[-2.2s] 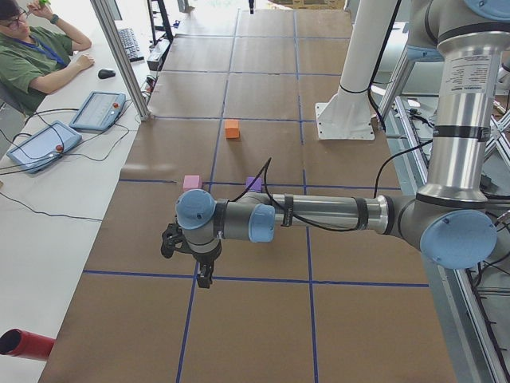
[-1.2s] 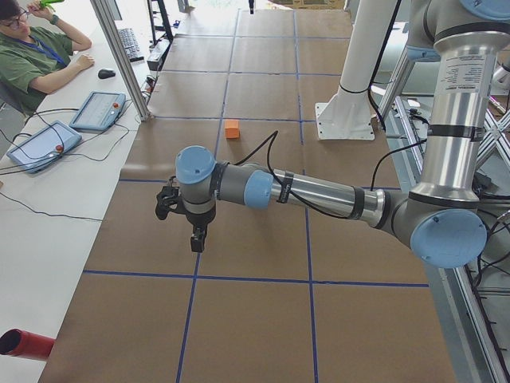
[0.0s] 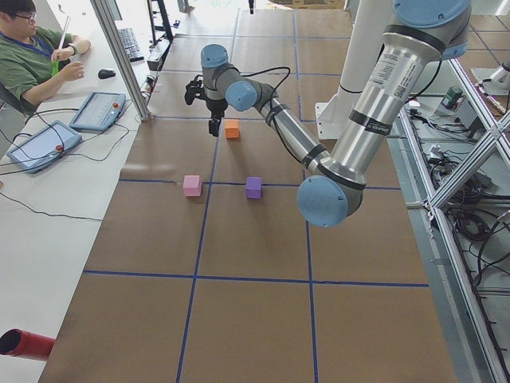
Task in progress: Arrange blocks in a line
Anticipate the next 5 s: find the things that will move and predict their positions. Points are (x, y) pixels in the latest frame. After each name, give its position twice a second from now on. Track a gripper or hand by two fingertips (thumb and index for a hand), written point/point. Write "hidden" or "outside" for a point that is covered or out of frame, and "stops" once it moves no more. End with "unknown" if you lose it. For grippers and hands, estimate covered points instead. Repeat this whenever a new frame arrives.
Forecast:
orange block: (232, 129) (232, 129) (232, 129) (232, 129) (232, 129) (232, 129) (231, 128) (230, 127) (235, 124) (230, 136) (222, 157)
green-handled reacher tool: (61, 46) (65, 54) stops
left gripper: (214, 136)/(215, 132) (225, 127)/(227, 123) (230, 122)/(230, 118) (232, 125)/(232, 120) (231, 130)/(231, 125) (230, 132)/(230, 127) (230, 132)/(230, 126) (230, 131)/(230, 125) (234, 129)/(235, 122) (228, 141)/(230, 134) (219, 161)/(222, 154)
hand on the left: (77, 62)/(83, 65) (68, 50)/(76, 54) (71, 51)/(77, 55) stops
hand on the right: (56, 51)/(53, 58) (65, 64)/(64, 73) (68, 67)/(68, 75) stops

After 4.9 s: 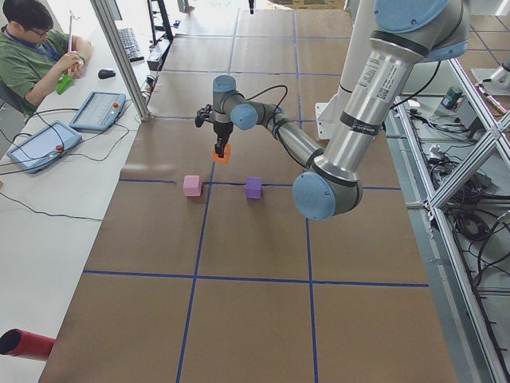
orange block: (222, 153) (222, 167) (223, 179) (223, 182) (223, 186) stops
left gripper: (219, 157)/(222, 151) (220, 171)/(222, 164) (221, 183)/(223, 176) (220, 186)/(222, 179) (219, 190)/(221, 182) (211, 194)/(214, 187) (192, 200)/(196, 196) (173, 206)/(179, 205) (172, 227)/(178, 227) (195, 269)/(199, 266) (207, 288)/(210, 283)

